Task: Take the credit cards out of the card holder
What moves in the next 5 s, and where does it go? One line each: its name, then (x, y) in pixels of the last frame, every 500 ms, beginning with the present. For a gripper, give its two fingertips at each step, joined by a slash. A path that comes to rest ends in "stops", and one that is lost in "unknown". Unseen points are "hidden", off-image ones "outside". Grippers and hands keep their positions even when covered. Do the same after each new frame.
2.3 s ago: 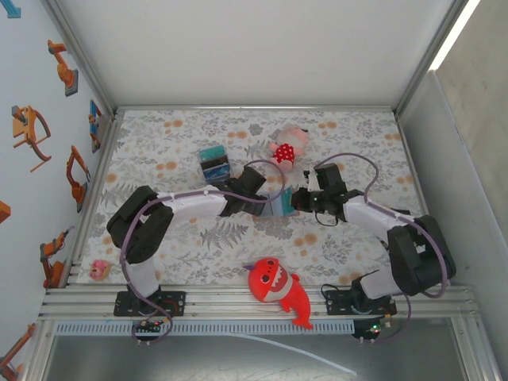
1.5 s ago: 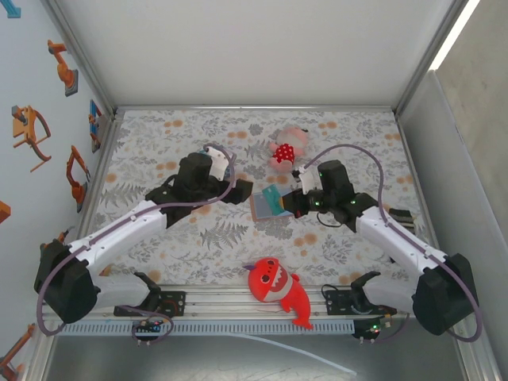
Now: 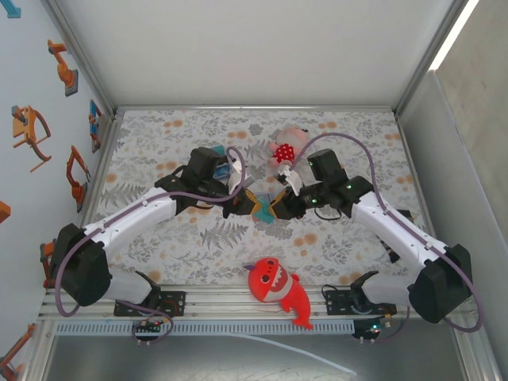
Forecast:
teal credit card: (265, 209) (252, 194) (241, 179) (245, 174) (248, 174) (251, 178) (255, 188) (258, 198) (242, 181) (226, 165) (213, 151)
robot's left gripper: (259, 207)/(259, 207) (247, 194)/(247, 194) (237, 178)/(237, 178) (239, 174)/(239, 174) (242, 173)/(242, 173) (228, 163)/(244, 180) (242, 173)/(249, 189) (252, 188)/(254, 197) (251, 192)/(251, 192) (227, 166)/(227, 166) (209, 148)/(209, 148)
robot's right gripper: (269, 210)/(271, 205) (272, 204)/(285, 190) (263, 185)/(274, 178) (255, 179)/(261, 174) (253, 177)/(253, 177) (254, 183)/(254, 183) (260, 196)/(260, 196) (261, 201)/(261, 201) (260, 204)/(264, 197) (267, 195)/(279, 186) (275, 188)/(290, 182)

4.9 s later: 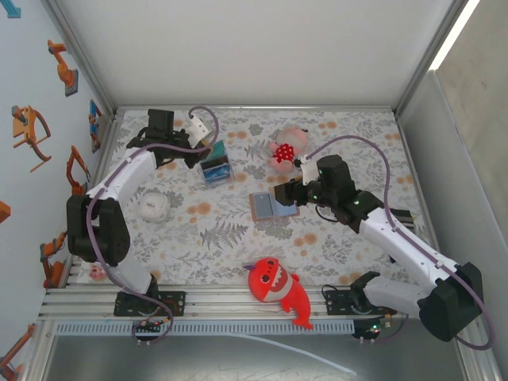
robot's left gripper: (211, 150)/(211, 150) (210, 147)/(210, 147) (210, 146)/(210, 146) (210, 150)/(211, 151) (209, 147)/(211, 151) (201, 142)/(217, 163) (173, 160)/(200, 168) (168, 169)/(196, 171) stops
robot's right gripper: (274, 189)/(289, 183) (275, 185)/(291, 181) (275, 183)/(291, 179) (275, 181)/(291, 177) (276, 182)/(291, 179) (271, 194)/(284, 190) (258, 209)/(270, 203) (256, 213)/(268, 207) (256, 214)/(267, 209) (258, 212)/(265, 208) (256, 212)/(259, 211)

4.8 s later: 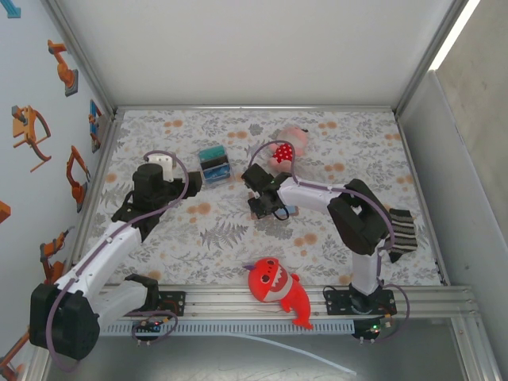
robot's left gripper: (169, 173)/(196, 174) (174, 170)/(201, 173) (177, 167)/(205, 171) (176, 166)/(205, 170) (184, 167)/(212, 173) (199, 174)/(225, 182) (216, 187)/(241, 198) (225, 194)/(248, 206) stops
robot's right gripper: (260, 210)/(262, 208) (256, 213)/(259, 211) (259, 210)/(265, 208) (265, 205)/(272, 203) (281, 206)/(289, 204) (289, 209)/(296, 208) (293, 199)/(299, 199) (277, 203)/(281, 203) (268, 204)/(272, 204) stops

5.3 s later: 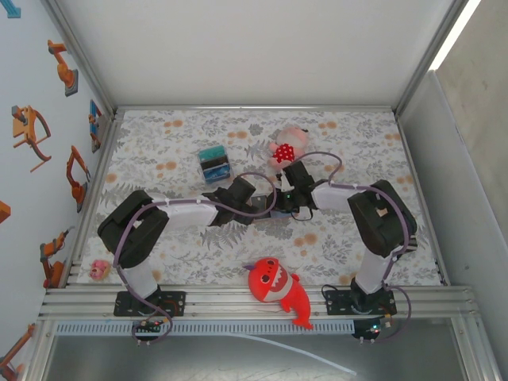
robot's left gripper: (228, 197)/(250, 211) (227, 197)/(249, 211) (226, 197)/(248, 211) (226, 197)/(248, 211) (226, 196)/(247, 211) (227, 196)/(249, 211) (226, 196)/(248, 211) (227, 196)/(248, 211) (227, 196)/(249, 211) (231, 192)/(253, 207) (238, 192)/(260, 207)

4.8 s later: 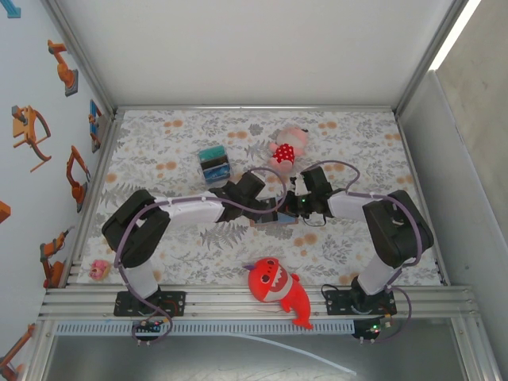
black credit card: (268, 210) (271, 210) (274, 208) (277, 206) (276, 205) (272, 205) (268, 204) (266, 211) (263, 209) (258, 199) (253, 190)
robot's left gripper: (237, 190)/(259, 205) (239, 192)/(260, 207) (239, 192)/(260, 208) (239, 192)/(260, 208) (237, 188)/(259, 204) (228, 175)/(252, 190) (233, 178)/(251, 197) (250, 193)/(256, 208) (257, 205)/(257, 208) (255, 205)/(255, 205) (243, 191)/(243, 191)
robot's right gripper: (276, 209)/(276, 209) (278, 208)/(278, 208) (274, 204)/(276, 205) (276, 207)/(276, 207) (286, 204)/(286, 204) (281, 199)/(281, 199) (270, 202)/(270, 202) (268, 210)/(268, 210) (267, 211)/(267, 211) (268, 209)/(273, 201) (267, 197)/(274, 190)

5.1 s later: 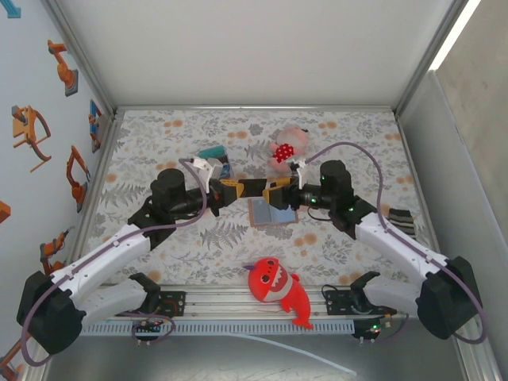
black credit card: (252, 188) (253, 190) (255, 192) (257, 194) (259, 203) (251, 198) (238, 183) (224, 168) (214, 158) stops
robot's left gripper: (242, 187)/(242, 187) (239, 184)/(239, 184) (232, 178)/(238, 184) (236, 171)/(243, 185) (254, 191)/(256, 202) (258, 203)/(258, 203) (245, 184)/(245, 184) (222, 163)/(222, 163) (212, 156)/(212, 156) stops
robot's right gripper: (264, 192)/(270, 187) (253, 183)/(255, 180) (257, 181)/(257, 181) (263, 193)/(263, 193) (265, 203)/(265, 203) (265, 204)/(265, 204) (267, 199)/(275, 190) (277, 186)/(290, 180) (283, 182)/(298, 179) stops

